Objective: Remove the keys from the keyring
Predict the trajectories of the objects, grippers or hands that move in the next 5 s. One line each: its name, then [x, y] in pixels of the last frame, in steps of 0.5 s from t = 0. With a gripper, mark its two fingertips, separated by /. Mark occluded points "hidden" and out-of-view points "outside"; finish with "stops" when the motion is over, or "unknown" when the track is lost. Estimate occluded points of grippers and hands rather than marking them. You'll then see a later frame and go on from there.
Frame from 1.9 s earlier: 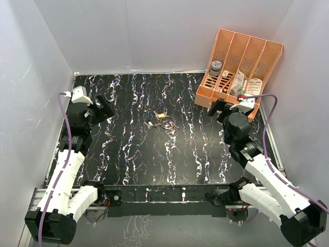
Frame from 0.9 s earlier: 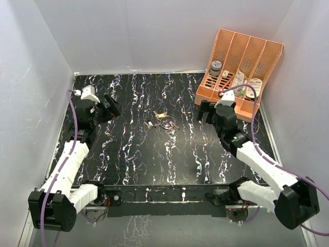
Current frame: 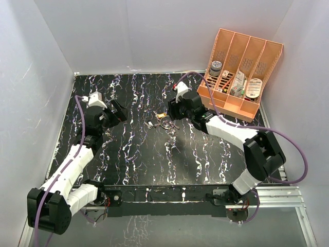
large metal keyring with clips: [167, 123] [167, 123] [167, 123] [167, 123] [167, 123] [166, 123] [165, 123] [165, 123] [165, 123] [166, 123] [158, 110]
robot's left gripper: [114, 116]/[128, 110] [104, 120]/[117, 111] [102, 120]/[115, 111] [101, 119]/[113, 109] [101, 119]/[114, 109] [103, 118]/[115, 109] stops
robot's right gripper: [168, 112]/[174, 109] [157, 125]/[160, 122] [152, 125]/[155, 121] [152, 129]/[155, 125] [149, 127]/[152, 123] [148, 127]/[151, 122] [147, 125]/[150, 120] [144, 126]/[147, 119] [146, 128]/[149, 122] [147, 124]/[147, 124] [149, 122]/[149, 122]

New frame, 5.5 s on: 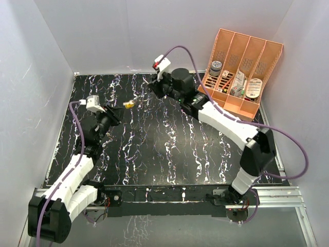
large metal keyring with clips: [148, 93] [166, 99] [163, 97] [162, 95] [164, 108] [162, 107] [162, 108] [161, 107] [160, 106] [158, 104] [157, 105]
key with yellow tag: [129, 104] [178, 117] hidden hidden [174, 127] [171, 126] [170, 129] [167, 127] [164, 126] [161, 120] [161, 119]
key with black tag: [148, 87] [161, 92] [157, 92] [153, 91] [159, 96] stops
robot's left gripper: [123, 108]/[124, 108] [138, 96]/[141, 98] [147, 96]/[148, 97] [160, 104]/[160, 105] [160, 104]/[161, 106] [160, 103]/[161, 105] [156, 103]/[157, 105] [155, 104]/[157, 106] [154, 103]/[157, 107] [146, 101]/[153, 110] [144, 99]/[152, 108]
robot's right gripper: [149, 84]/[149, 84] [156, 79]/[156, 79] [157, 81]/[157, 81] [155, 84]/[155, 84] [155, 85]/[155, 85] [154, 85]/[154, 85] [155, 84]/[155, 84] [155, 84]/[155, 84] [154, 85]/[154, 85] stops

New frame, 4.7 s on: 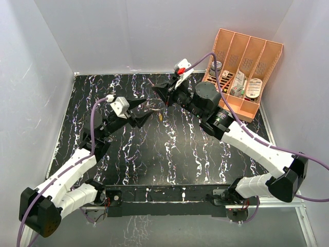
large metal keyring with clips: [156, 103] [157, 106] [158, 109] [151, 101] [137, 97] [139, 90] [143, 87] [144, 87] stops
key with yellow tag: [160, 117] [162, 120] [161, 123] [153, 116] [145, 110] [146, 108] [146, 105] [145, 105] [148, 106] [148, 105] [149, 103]
key with black tag: [157, 96] [157, 96] [157, 97] hidden hidden hidden [146, 107] stops
robot's left gripper: [146, 100]/[153, 110] [144, 98]/[152, 107] [151, 101]/[154, 106] [149, 104]/[149, 104] [135, 96]/[135, 96] [137, 89]/[137, 89] [139, 86]/[139, 86] stops
robot's right gripper: [153, 86]/[153, 86] [153, 87]/[153, 87] [152, 89]/[152, 89] [155, 92]/[155, 92] [161, 96]/[167, 92] [158, 115]/[165, 109] [151, 116]/[157, 108] [146, 113]/[152, 105] [145, 109]/[151, 102] [148, 105]/[152, 100] [148, 106]/[151, 102]

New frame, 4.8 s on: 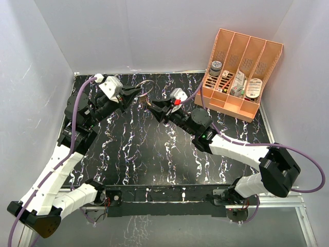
key with yellow tag: [149, 104] [149, 102] [155, 102] [154, 100] [148, 100] [141, 102] [142, 102] [146, 108] stops
key with black tag: [145, 107] [145, 106] [152, 104] [148, 103] hidden hidden hidden hidden hidden hidden hidden
robot's right gripper: [148, 106]/[151, 102] [149, 102]/[149, 101] [156, 102]/[156, 102] [157, 98]/[157, 98] [152, 107]/[152, 107] [151, 108]/[151, 108] [152, 102]/[154, 100] [151, 94]/[155, 91] [152, 98]/[156, 94] [151, 101]/[156, 96] [151, 102]/[155, 97]

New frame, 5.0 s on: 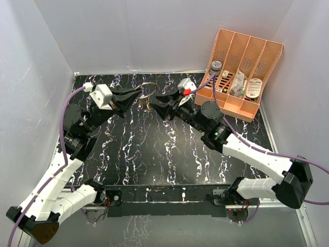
key with yellow tag: [148, 108] [149, 109] [150, 112] [147, 109] [154, 103] [150, 105] [151, 108] [153, 107] [153, 106] [160, 102] [164, 98]
robot's left gripper: [140, 90]/[140, 90] [141, 90]/[141, 90] [140, 91]/[140, 91] [135, 90]/[135, 90] [141, 85]/[141, 85] [138, 86]/[138, 86] [137, 86]/[137, 86] [139, 85]/[139, 85] [140, 86]/[140, 86] [135, 88]/[135, 88] [135, 83]/[136, 84]
robot's right gripper: [151, 102]/[155, 97] [150, 102]/[155, 97] [151, 102]/[155, 97] [161, 100]/[166, 94] [158, 106]/[166, 97] [159, 111]/[167, 97] [157, 116]/[163, 101] [151, 117]/[157, 103] [148, 112]/[153, 100] [157, 104]/[158, 102] [164, 101]/[165, 99]

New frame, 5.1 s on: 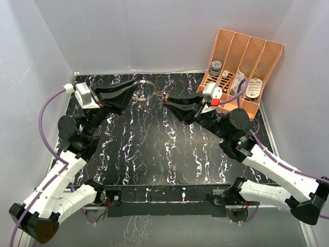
large metal keyring with clips: [143, 91] [150, 103] [147, 105] [151, 104] [157, 106] [163, 108] [151, 107] [154, 106] [158, 106] [155, 105] [149, 99]
key with yellow tag: [165, 97] [164, 92] [161, 91] [159, 91] [158, 91] [157, 91] [155, 92] [155, 93] [154, 93] [154, 94] [148, 100]
key with black tag: hidden hidden hidden hidden hidden [178, 123] hidden hidden [168, 128] [161, 128] [153, 119]
robot's left gripper: [135, 82]/[136, 83] [133, 83]/[139, 89] [142, 87]/[147, 92] [147, 89]/[154, 101] [152, 90]/[158, 101] [154, 90]/[158, 102] [154, 89]/[157, 101] [156, 89]/[158, 99] [157, 94]/[157, 95] [155, 94]/[155, 94] [147, 90]/[147, 90]
robot's right gripper: [165, 100]/[166, 98] [165, 92]/[166, 90] [159, 94]/[160, 92] [158, 93]/[159, 91] [156, 93]/[158, 91] [156, 93]/[157, 91] [154, 95]/[155, 92] [153, 96]/[154, 94] [152, 97]/[153, 94] [153, 96]/[154, 94] [156, 102]/[160, 94]

